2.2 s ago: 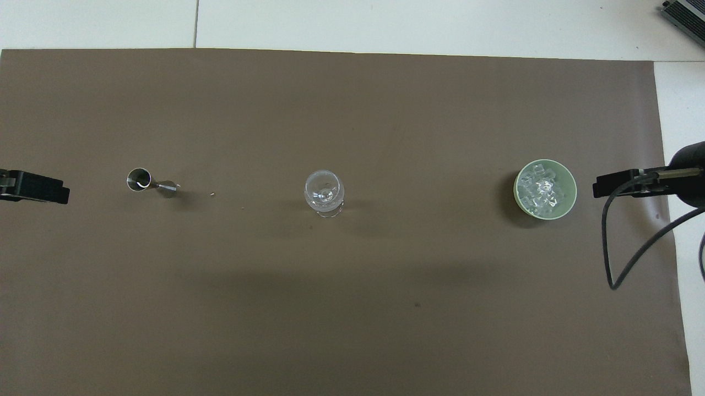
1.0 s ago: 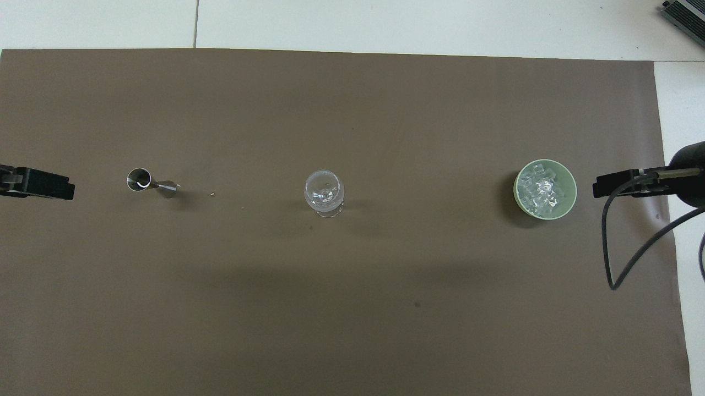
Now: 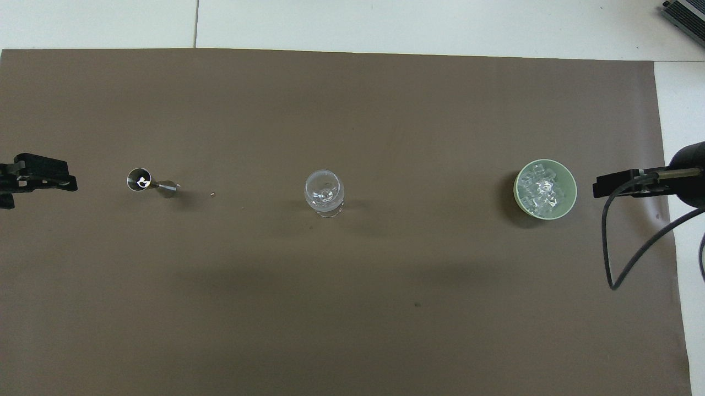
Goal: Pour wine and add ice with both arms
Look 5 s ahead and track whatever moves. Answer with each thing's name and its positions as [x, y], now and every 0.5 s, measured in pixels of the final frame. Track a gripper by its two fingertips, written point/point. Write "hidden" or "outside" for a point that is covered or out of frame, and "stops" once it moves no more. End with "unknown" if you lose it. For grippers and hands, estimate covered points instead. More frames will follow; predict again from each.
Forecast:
robot's left gripper: [70, 183]/[10, 198] [67, 175]/[19, 213] [68, 181]/[39, 231] [69, 174]/[61, 228] [84, 174]/[90, 223] [78, 183]/[95, 226] [92, 191]/[114, 226] [116, 191]/[138, 224] [127, 185]/[151, 216] [146, 178]/[172, 205] [146, 177]/[174, 202]

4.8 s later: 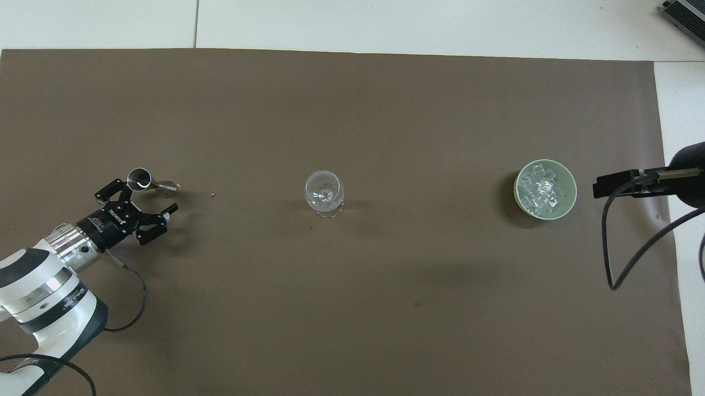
metal jigger: [150, 183] [150, 183] [150, 183] [150, 183] [150, 183] [149, 182] [143, 173] [145, 153] [163, 146] [188, 140] [225, 135]
robot's left gripper: [147, 177]/[174, 203] [144, 174]/[171, 197] [148, 172]/[172, 190] [149, 172]/[169, 188] [152, 174]/[166, 185] [156, 176]/[163, 181] [150, 167]/[157, 172] [150, 149]/[157, 154] [159, 140]/[167, 146] [190, 134]/[198, 141] [227, 129]/[236, 136]

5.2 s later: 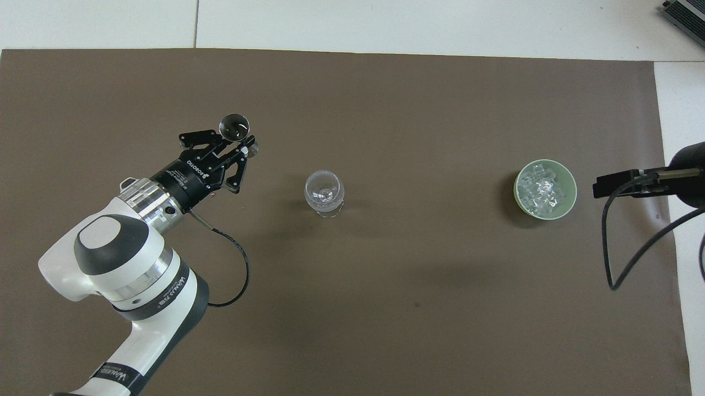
metal jigger: [238, 133] [273, 141] [283, 142] [296, 146] [305, 152] [308, 156] [310, 157] stops
robot's left gripper: [240, 128]/[248, 135] [277, 135]/[285, 143] [290, 138]/[298, 146] [296, 140]/[303, 149] [301, 142]/[307, 151] [304, 143]/[310, 153] [307, 143]/[312, 153] stops

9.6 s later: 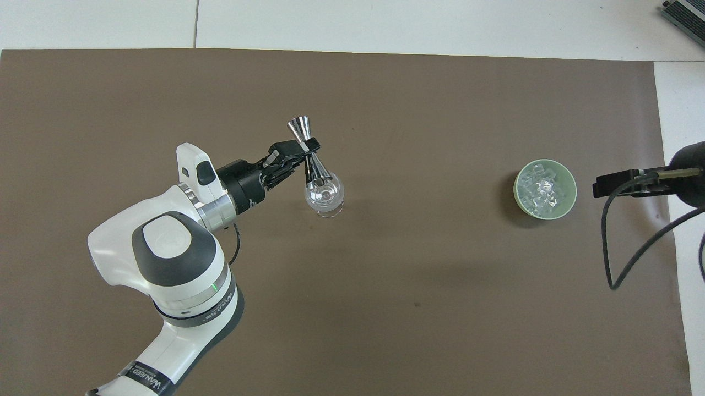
metal jigger: [310, 152] [311, 152] [312, 153] [312, 152] [311, 151] [287, 140] [258, 127] [221, 118] [181, 124] [155, 142] [146, 151]
robot's left gripper: [316, 140]/[313, 145] [317, 140]/[313, 146] [319, 142]/[315, 147] [317, 140]/[314, 145] [304, 131]/[303, 138] [286, 121]/[289, 131] [251, 114]/[258, 124] [222, 111]/[230, 119] [187, 117]/[195, 123] [161, 140]/[169, 145] [159, 154]/[165, 161]
robot's right gripper: [657, 187]/[598, 190] [659, 188]/[600, 189] [663, 189]/[604, 190] [665, 193]/[606, 193] [665, 194]/[606, 194] [664, 190]/[606, 191] [649, 186]/[594, 186] [630, 182]/[579, 181] [612, 177]/[565, 174] [588, 176]/[547, 171] [566, 180]/[532, 175]

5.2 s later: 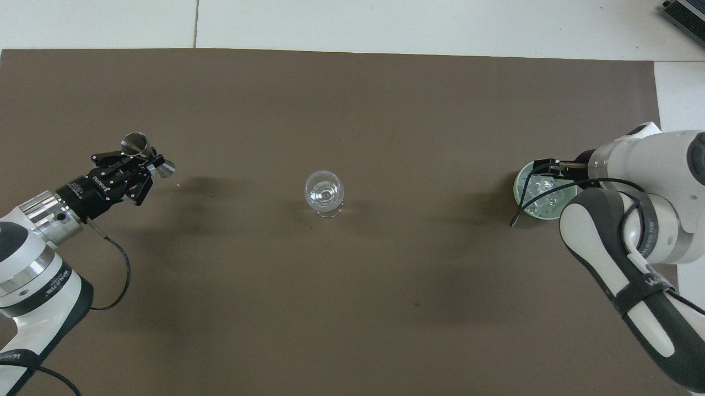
metal jigger: [145, 153] [152, 184] [154, 188] [156, 192] stops
robot's left gripper: [165, 165]/[171, 171] [160, 178]/[165, 185] [164, 185]/[169, 192] [165, 185]/[170, 192] [167, 186]/[172, 193] [167, 186]/[172, 193] [164, 183]/[173, 196] [149, 172]/[170, 205] [136, 179]/[150, 217] [113, 182]/[117, 222] [85, 165]/[78, 205]
robot's right gripper: [560, 183]/[529, 178] [560, 187]/[531, 182] [561, 187]/[535, 183] [555, 188]/[537, 185] [549, 182]/[540, 181] [532, 166]/[522, 165] [500, 172]/[489, 170] [435, 167]/[424, 165] [364, 183]/[353, 180] [346, 180]/[334, 177] [335, 185]/[324, 181]

